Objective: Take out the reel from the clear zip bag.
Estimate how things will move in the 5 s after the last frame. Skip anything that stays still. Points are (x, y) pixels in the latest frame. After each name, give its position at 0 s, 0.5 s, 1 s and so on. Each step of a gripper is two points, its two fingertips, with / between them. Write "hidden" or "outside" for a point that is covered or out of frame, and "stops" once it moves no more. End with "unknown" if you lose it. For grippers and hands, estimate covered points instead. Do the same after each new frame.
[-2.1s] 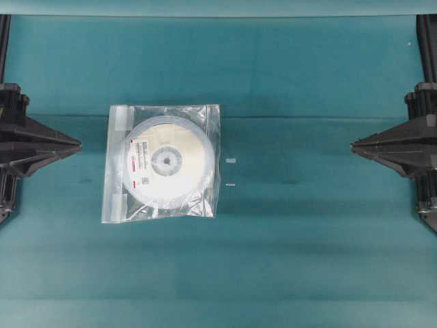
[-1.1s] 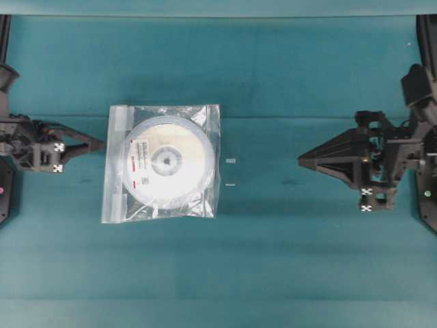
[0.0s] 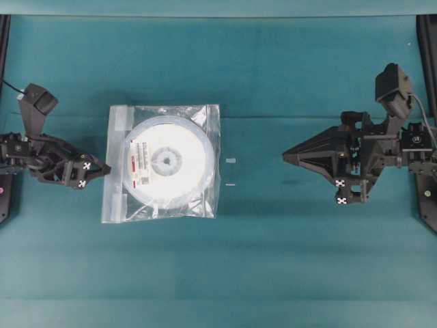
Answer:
robot's left gripper: (97, 156)/(114, 170) (110, 153)/(127, 166) (119, 159)/(120, 160) stops
robot's right gripper: (288, 154)/(289, 152) (288, 154)/(289, 153) (291, 159)/(291, 157) (268, 159)/(273, 154) (224, 160)/(249, 148) (215, 158)/(241, 146) (203, 159)/(229, 148) (194, 157)/(221, 146) (189, 156)/(216, 145) (183, 156)/(208, 146) (187, 157)/(206, 149)

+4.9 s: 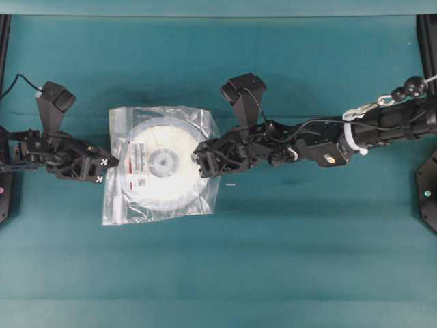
white component reel: (165, 164) (164, 165) (166, 165) (175, 167) (190, 169) (202, 167) (214, 166) (226, 166) (239, 166) (251, 167) (263, 167)
robot's right gripper: (186, 156)/(207, 148) (199, 152)/(205, 150) (203, 153)/(206, 152) (216, 156)/(219, 156) (229, 157)/(232, 157) (244, 157)/(247, 156) (256, 156)/(258, 156) (268, 158)/(271, 157) (284, 160)/(286, 160) (297, 161)/(300, 161) (308, 163)/(310, 162)

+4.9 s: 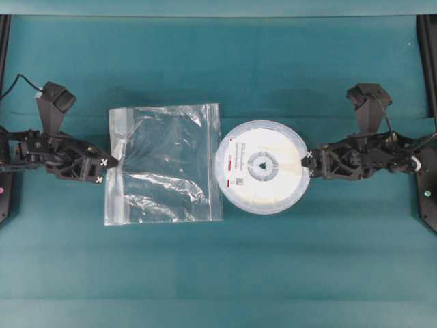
white component reel: (262, 167) (268, 168) (273, 168) stops
robot's left gripper: (118, 160)/(118, 160) (118, 160)/(118, 160) (118, 160)/(118, 161) (118, 160)/(119, 160) (119, 160)/(120, 160) (113, 155)/(125, 165) (107, 150)/(128, 166) (94, 142)/(113, 161) (93, 133)/(108, 160) (100, 141)/(105, 179) (93, 130)/(94, 176)
robot's right gripper: (307, 162)/(309, 162) (313, 164)/(315, 164) (318, 165)/(321, 165) (319, 164)/(321, 164) (301, 164)/(330, 163) (302, 166)/(331, 165) (307, 168)/(335, 168) (314, 162)/(337, 159) (311, 162)/(326, 139) (320, 168)/(327, 130) (339, 173)/(338, 123)

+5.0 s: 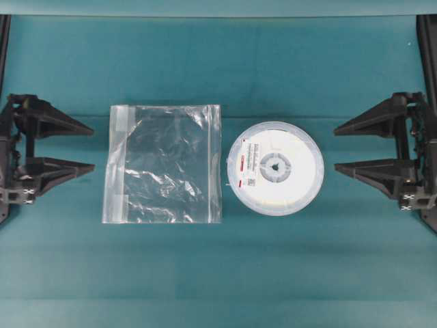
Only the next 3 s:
robot's left gripper: (93, 130)/(93, 176) (80, 120)/(78, 171) (79, 120)/(77, 171) (80, 124)/(76, 176) stops
robot's right gripper: (339, 173)/(339, 123) (343, 173)/(342, 121) (345, 174)/(343, 121) (348, 176)/(345, 122) (354, 174)/(350, 120) (354, 175)/(350, 121) (353, 181)/(349, 128)

